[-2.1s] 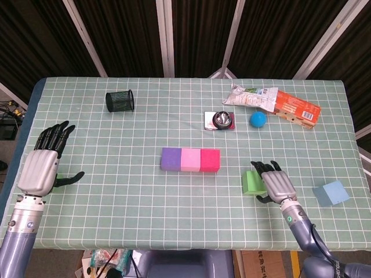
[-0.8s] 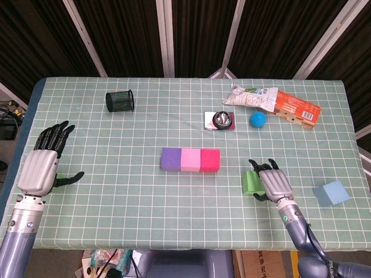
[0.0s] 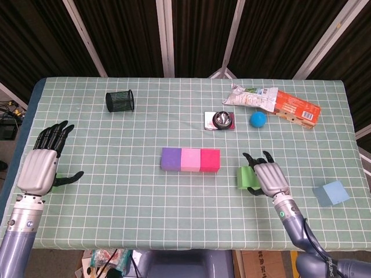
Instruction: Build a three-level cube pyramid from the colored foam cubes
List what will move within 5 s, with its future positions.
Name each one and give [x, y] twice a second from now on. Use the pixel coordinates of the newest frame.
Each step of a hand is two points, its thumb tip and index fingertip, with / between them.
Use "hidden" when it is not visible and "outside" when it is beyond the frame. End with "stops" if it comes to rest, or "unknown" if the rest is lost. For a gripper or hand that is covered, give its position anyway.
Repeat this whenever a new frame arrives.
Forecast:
green foam cube: [248, 178] [232, 156] [214, 157] [206, 151] [204, 153] stops
right robot hand: [248, 188]/[243, 153] [233, 167]/[225, 131] [214, 168]/[207, 132] [203, 162]/[199, 125] [201, 164]/[197, 127] [199, 165]/[196, 129] [199, 164]/[195, 128] [201, 164]/[197, 129] [201, 165]/[198, 130] [201, 166]/[197, 131] [201, 168]/[197, 133]

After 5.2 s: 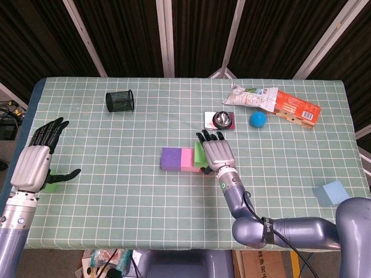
left robot hand: [80, 170]/[68, 122] [78, 169]/[67, 122] [82, 171]/[72, 125] [75, 171]/[63, 126] [63, 182]/[55, 138] [39, 196]/[39, 153] [21, 199]/[24, 158] [15, 193]/[18, 153] [21, 186]/[25, 149] [29, 185]/[37, 148] [36, 185]/[45, 149]
right robot hand: [202, 169]/[197, 134] [220, 171]/[216, 135] [270, 178]/[275, 140] [306, 193]/[315, 155] [308, 199]/[318, 162] [307, 199]/[316, 162] [305, 199]/[314, 163] stops

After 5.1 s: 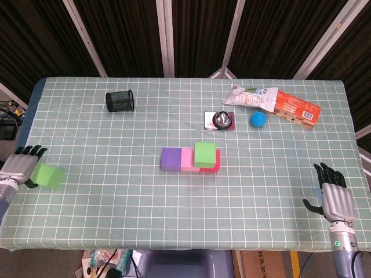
green foam cube: [47, 176] [54, 172] [56, 171] [67, 164] [93, 152] [116, 152] [124, 153] stops
left robot hand: [37, 185]/[46, 149] [49, 183]/[57, 147] [55, 182]/[63, 148] [67, 174]/[75, 139] [92, 162]/[101, 128] [116, 160]/[126, 128] [121, 163]/[132, 131] [120, 164]/[132, 130] [120, 162]/[132, 129] [123, 162]/[136, 129] [125, 162]/[137, 130]
right robot hand: [304, 200]/[314, 164] [304, 200]/[315, 164] [303, 201]/[314, 165] [305, 201]/[315, 165] [306, 197]/[316, 162] [307, 192]/[316, 156] [305, 192]/[315, 157] stops

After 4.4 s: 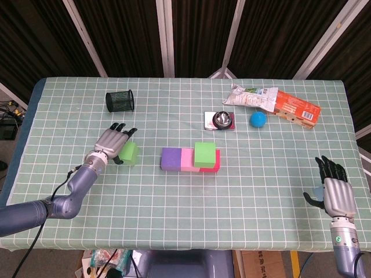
green foam cube: [126, 153] [125, 154] [127, 156] [135, 147] [154, 147] [171, 151] [179, 152] [180, 153] stops
left robot hand: [123, 162]/[136, 129] [125, 162]/[137, 130] [126, 164]/[138, 130] [136, 156]/[147, 119] [156, 156]/[167, 118] [173, 160]/[184, 122] [182, 162]/[193, 124] [183, 161]/[195, 124] stops

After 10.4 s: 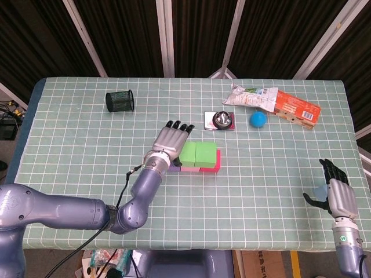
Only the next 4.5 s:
left robot hand: [180, 165]/[193, 126] [174, 164]/[185, 124] [170, 167]/[183, 126] [151, 169]/[161, 127] [163, 169]/[177, 129] [183, 167]/[197, 128] [190, 169]/[204, 132] [187, 169]/[202, 131] [158, 163]/[168, 120] [104, 172]/[101, 126]
right robot hand: [304, 194]/[320, 160] [303, 195]/[318, 160] [305, 195]/[320, 161] [301, 196]/[315, 162] [300, 196]/[314, 162] [302, 196]/[317, 162] [303, 196]/[318, 162] [303, 197]/[318, 162] [303, 198]/[317, 164] [307, 202]/[319, 168]

